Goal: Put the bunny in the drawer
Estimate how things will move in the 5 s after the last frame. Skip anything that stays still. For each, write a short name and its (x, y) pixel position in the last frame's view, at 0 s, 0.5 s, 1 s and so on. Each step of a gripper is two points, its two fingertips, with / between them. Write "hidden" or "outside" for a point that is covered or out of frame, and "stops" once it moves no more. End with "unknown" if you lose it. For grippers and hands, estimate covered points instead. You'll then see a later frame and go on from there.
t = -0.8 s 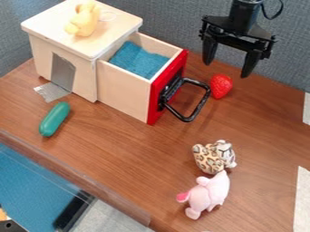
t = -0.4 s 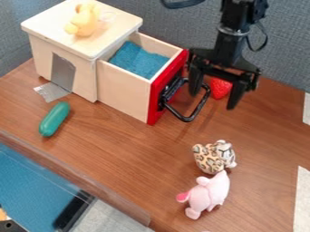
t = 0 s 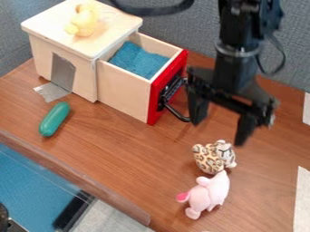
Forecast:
pink plush bunny: (206, 194) (208, 198) (216, 205) (219, 206) (218, 205) (216, 204) (216, 201) (219, 183) (210, 129) (180, 98) (150, 67)
black robot gripper: (196, 124)/(239, 145) (187, 182)/(223, 212) (204, 200)/(226, 222) (232, 182)/(242, 192) (215, 181)/(230, 196) (202, 192)/(222, 215) (197, 197)/(219, 222) (205, 177)/(223, 198) (197, 121)/(217, 140) (168, 93)/(186, 109) (139, 64)/(156, 77)

